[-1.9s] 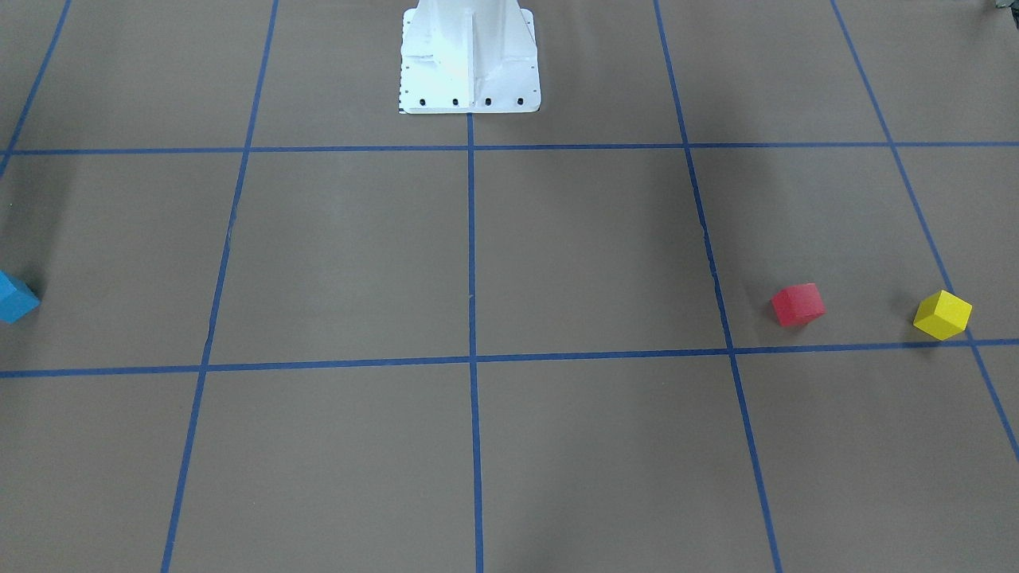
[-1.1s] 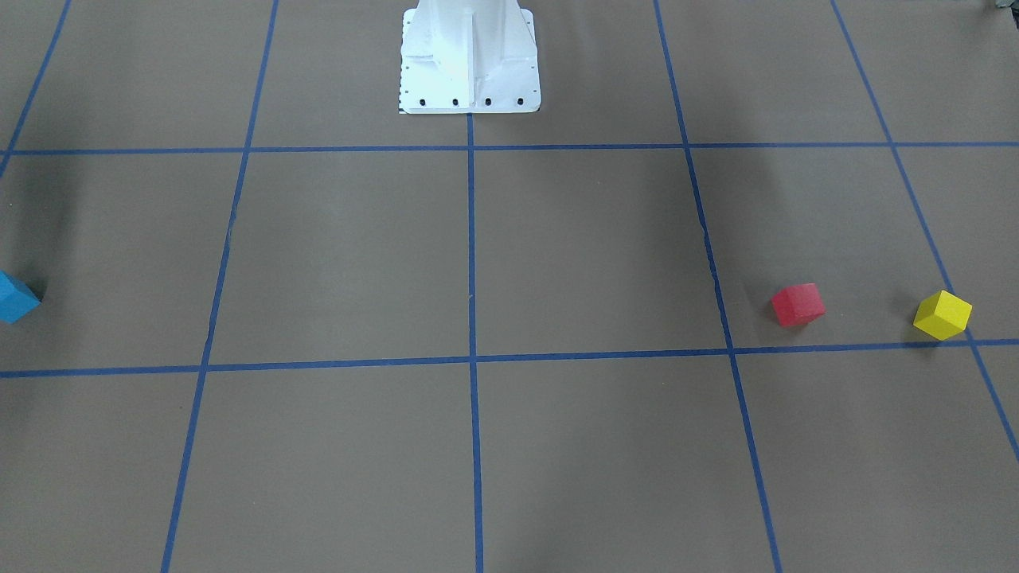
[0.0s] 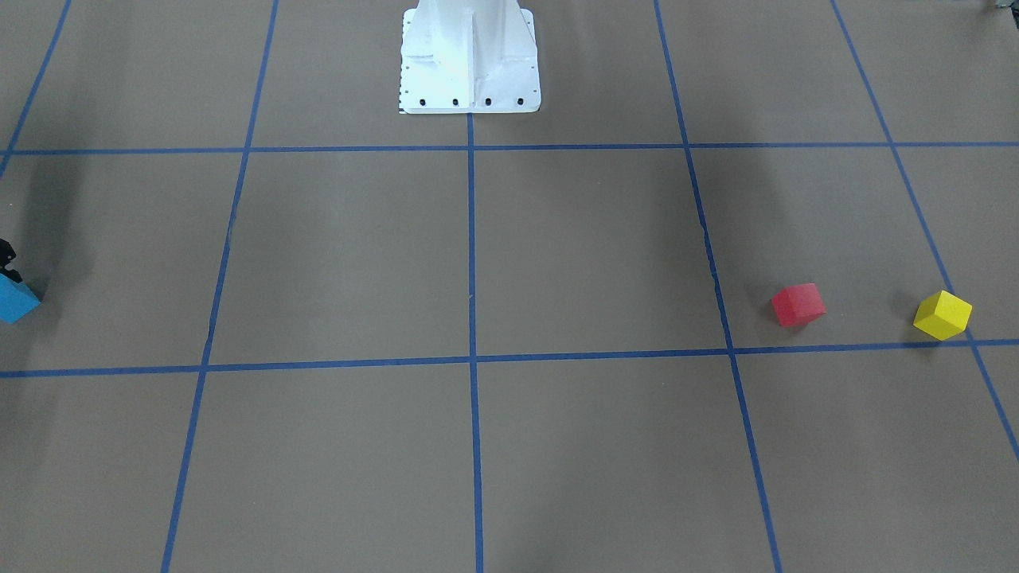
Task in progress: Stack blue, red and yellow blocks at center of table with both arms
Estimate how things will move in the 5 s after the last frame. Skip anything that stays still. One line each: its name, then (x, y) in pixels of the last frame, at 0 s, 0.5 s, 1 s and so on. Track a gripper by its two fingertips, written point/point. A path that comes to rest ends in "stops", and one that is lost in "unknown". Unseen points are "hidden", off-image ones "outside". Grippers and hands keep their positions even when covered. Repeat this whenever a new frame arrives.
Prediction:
blue block: (14, 298) (16, 299) (24, 304) (145, 302) (296, 296) (412, 290) (450, 281) (473, 275) stops
robot's left gripper: outside outside outside outside outside outside outside outside outside outside/(969, 207) (916, 253)/(859, 251)
robot's right gripper: (30, 281)/outside (45, 280)/outside (49, 290)/(19, 310) (100, 299)/(67, 315) (290, 292)/(258, 301) (449, 282)/(417, 285) (493, 267)/(463, 269) (498, 267)/(456, 271) (493, 280)/(434, 286) (335, 325)/(264, 340) (66, 348)/outside

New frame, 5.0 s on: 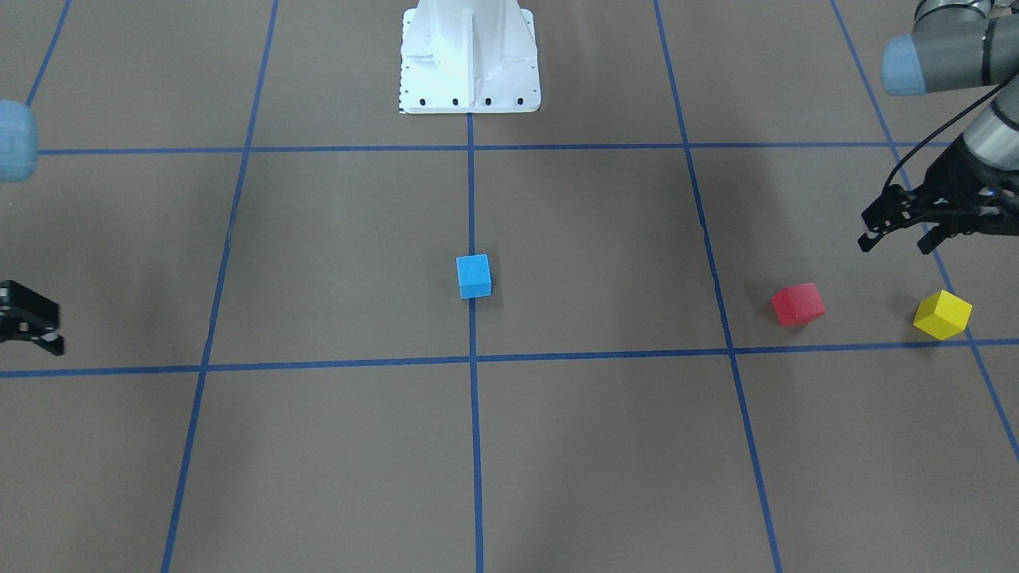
red block: (798, 304) (798, 304) (798, 304) (783, 307) (755, 313) (671, 300) (546, 274) (503, 265) (476, 259) stops
robot's left gripper: (922, 252)/(866, 248) (843, 284)/(789, 284) (825, 302)/(772, 303) (797, 300)/(761, 300) (772, 303)/(740, 301) (692, 305)/(656, 302) (563, 268)/(527, 262) (498, 256)/(464, 248) (494, 254)/(461, 248) stops
robot's right gripper: (80, 349)/outside outside outside outside outside outside outside stops

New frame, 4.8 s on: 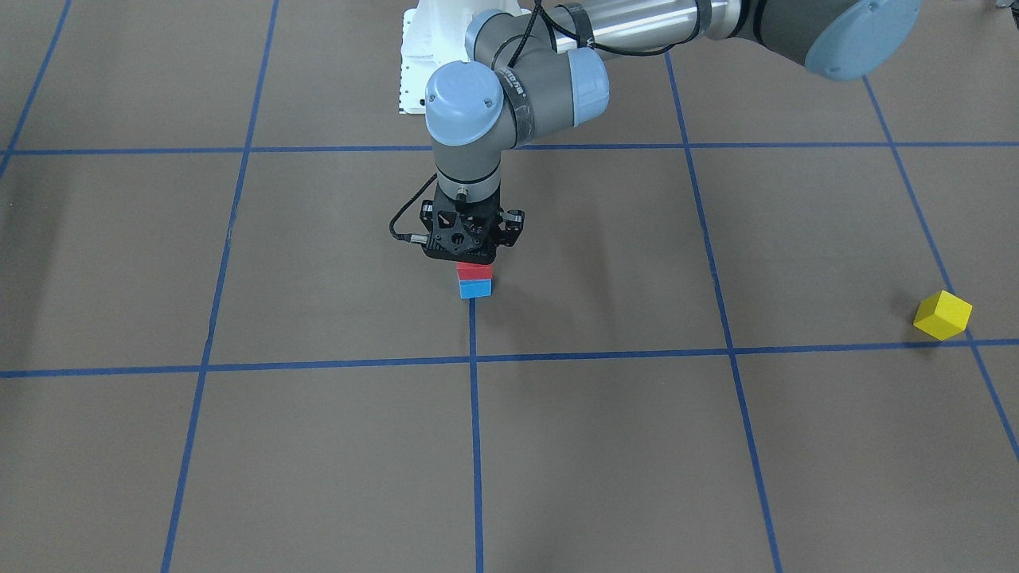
robot's left gripper: (490, 252)/(457, 248) (487, 257)/(454, 252) (488, 258)/(455, 253) (497, 255)/(445, 247) (578, 257)/(516, 245) (798, 284)/(733, 262) (975, 296)/(911, 266) (993, 315)/(936, 282) (992, 311)/(937, 280) (984, 320)/(931, 291) (964, 323)/(912, 294)

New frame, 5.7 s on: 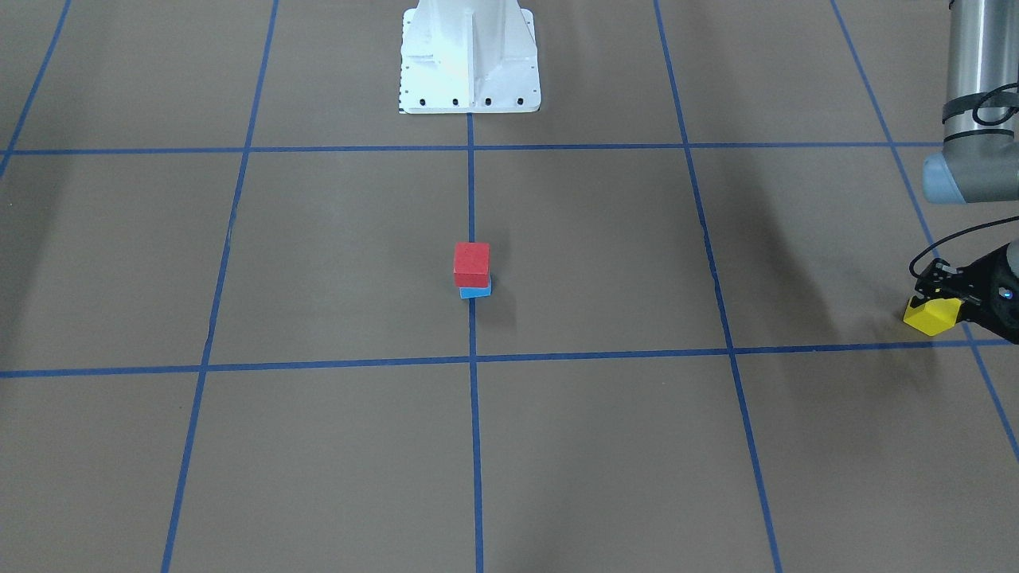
yellow block: (933, 312) (847, 316) (762, 319) (616, 289) (531, 264) (478, 250) (467, 246) stops
robot's left gripper: (947, 324)/(912, 304) (927, 341)/(895, 325) (799, 329)/(766, 322) (629, 295)/(594, 292) (502, 252)/(467, 248) (480, 250)/(445, 247) (487, 242)/(452, 239) (487, 243)/(452, 241) (488, 244)/(452, 243) (490, 246)/(449, 244) (531, 243)/(466, 238)

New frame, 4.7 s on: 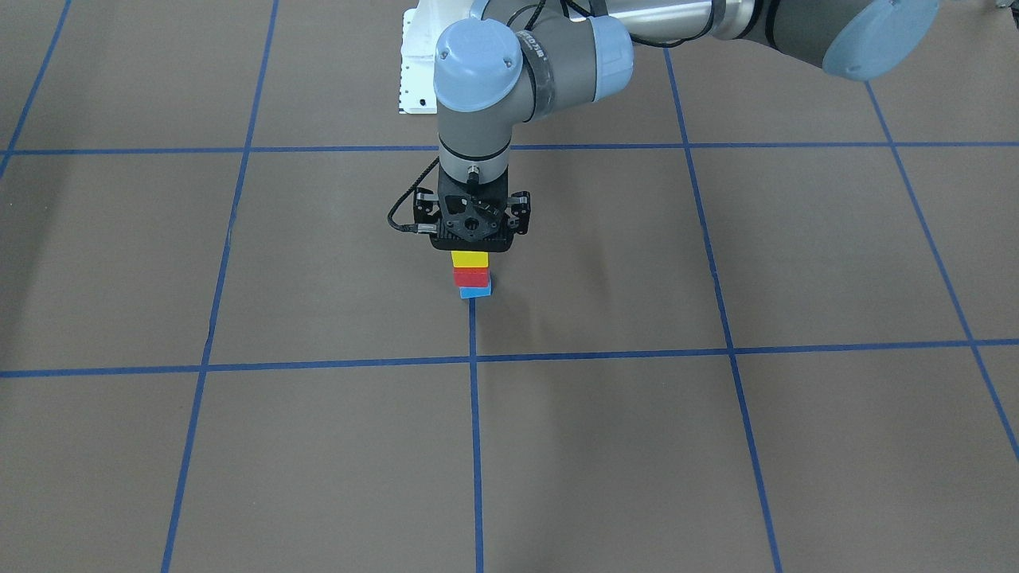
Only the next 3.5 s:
robot's left gripper: (495, 246)/(445, 243) (593, 239)/(526, 230) (880, 248)/(806, 226) outside outside outside stops

